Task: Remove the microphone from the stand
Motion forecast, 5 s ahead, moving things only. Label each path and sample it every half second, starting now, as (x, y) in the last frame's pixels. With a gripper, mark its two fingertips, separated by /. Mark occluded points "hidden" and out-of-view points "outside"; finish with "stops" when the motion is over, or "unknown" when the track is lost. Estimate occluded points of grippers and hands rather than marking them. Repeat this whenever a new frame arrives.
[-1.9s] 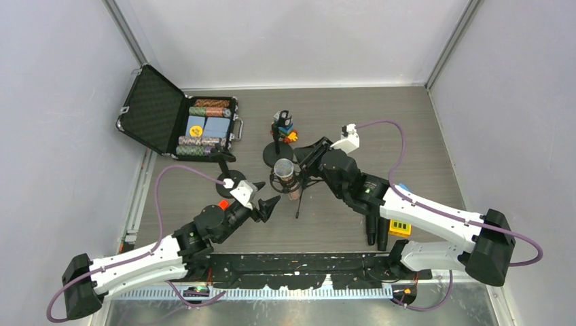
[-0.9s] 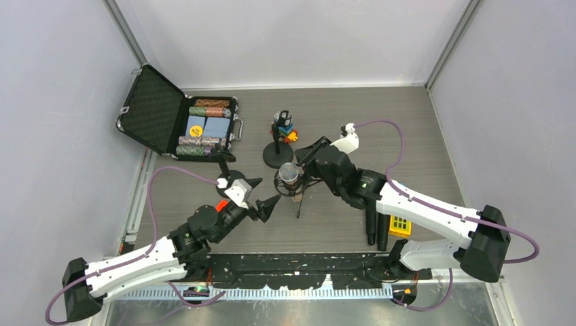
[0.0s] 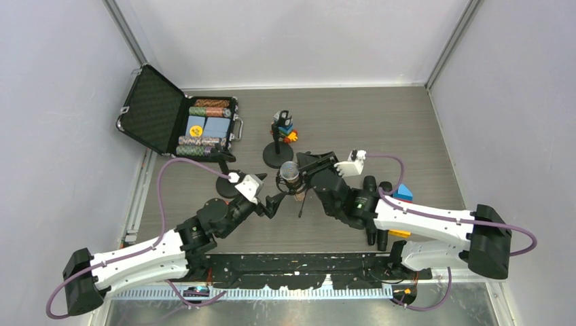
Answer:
glittery microphone with silver head: (293, 180) (293, 180) (293, 180) (292, 180) (290, 180) (286, 181) (283, 181) (281, 181) (278, 182) (275, 183) (272, 182)
black tripod stand with shock mount: (298, 183) (299, 182) (300, 182) (297, 181) (294, 181) (291, 182) (289, 182) (287, 182) (285, 182) (283, 183) (280, 182)
robot's left gripper: (267, 174)/(286, 190) (253, 171)/(278, 187) (270, 162)/(293, 183) (284, 162)/(303, 180) (284, 163)/(296, 174) (281, 164)/(293, 175) (279, 166)/(291, 178) (273, 163)/(283, 177) (275, 168)/(285, 181) (273, 170)/(283, 182) (266, 164)/(278, 175)
robot's right gripper: (300, 154)/(305, 161) (336, 154)/(343, 161) (319, 171)/(330, 173) (312, 170)/(323, 170) (312, 174)/(323, 173) (305, 175)/(316, 174) (299, 175)/(306, 174) (299, 186)/(304, 185) (297, 177)/(306, 175) (282, 161)/(289, 164) (280, 159)/(288, 159)

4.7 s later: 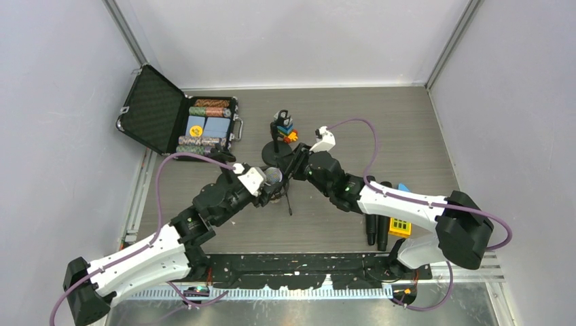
glittery microphone with silver head: (275, 184) (269, 180) (266, 178) (264, 176) (262, 175) (259, 172) (257, 167) (256, 161) (252, 160) (248, 158) (242, 157)
black tripod stand with shock mount: (282, 183) (279, 182) (276, 182) (275, 181) (273, 181) stops
robot's left gripper: (270, 168)/(281, 180) (264, 162)/(276, 172) (257, 159)/(270, 168) (253, 159)/(267, 168) (253, 160)/(266, 169) (249, 153)/(263, 162) (251, 153)/(265, 165) (241, 141)/(257, 150) (238, 141)/(254, 148) (236, 138)/(252, 147) (224, 135)/(241, 144)
robot's right gripper: (280, 159)/(288, 161) (279, 159)/(287, 159) (279, 161)/(287, 160) (272, 168)/(281, 168) stops

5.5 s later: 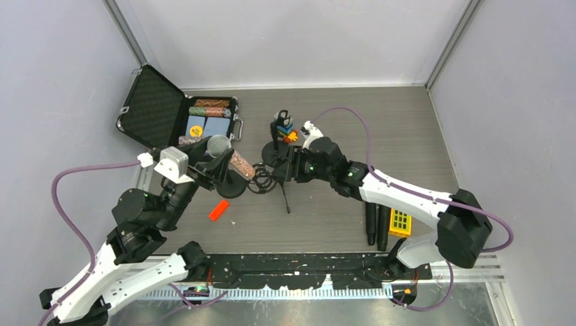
glittery microphone with silver head: (230, 157) (242, 164) (262, 176) (270, 188) (272, 190) (273, 189) (272, 187) (272, 186) (279, 180) (290, 172) (301, 163)
robot's left gripper: (217, 137)/(234, 146) (220, 138)/(236, 150) (260, 152)/(271, 166) (270, 158)/(279, 173) (272, 159)/(281, 174) (274, 157)/(283, 172) (270, 153)/(281, 166) (271, 151)/(281, 164) (263, 149)/(274, 161) (235, 146)/(263, 162) (214, 148)/(245, 160)
robot's right gripper: (274, 173)/(286, 173) (288, 170)/(298, 167) (292, 182)/(298, 174) (278, 202)/(281, 192) (276, 204)/(276, 193) (271, 203)/(271, 194) (272, 199)/(274, 191) (264, 200)/(267, 190) (264, 199)/(267, 189) (270, 193)/(275, 188) (292, 171)/(300, 169)

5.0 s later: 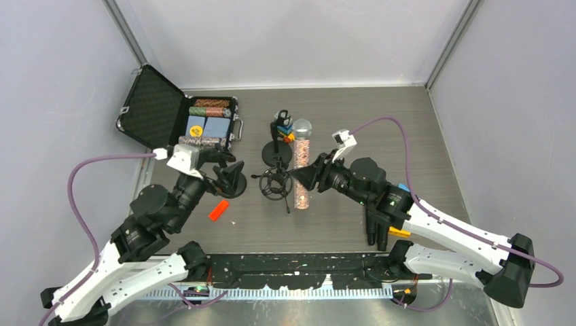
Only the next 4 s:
glittery microphone with silver head: (301, 163) (327, 171) (332, 191) (334, 202) (338, 207) (342, 209) (351, 208) (358, 207) (358, 207)
black tripod stand with shock mount: (277, 183) (277, 183) (277, 183) (277, 183) (277, 183) (279, 183) (287, 181) (293, 179) (293, 179)
robot's left gripper: (215, 148)/(245, 160) (232, 153)/(261, 167) (226, 153)/(255, 167) (228, 155)/(257, 169) (233, 156)/(261, 170) (239, 167)/(266, 182) (255, 171)/(280, 186) (269, 169)/(292, 183) (265, 160)/(290, 172)
robot's right gripper: (293, 171)/(301, 169) (323, 176)/(333, 177) (326, 197)/(336, 197) (329, 206)/(339, 206) (334, 200)/(347, 200) (317, 196)/(328, 197) (323, 196)/(336, 197) (327, 182)/(339, 184) (339, 166)/(352, 170)

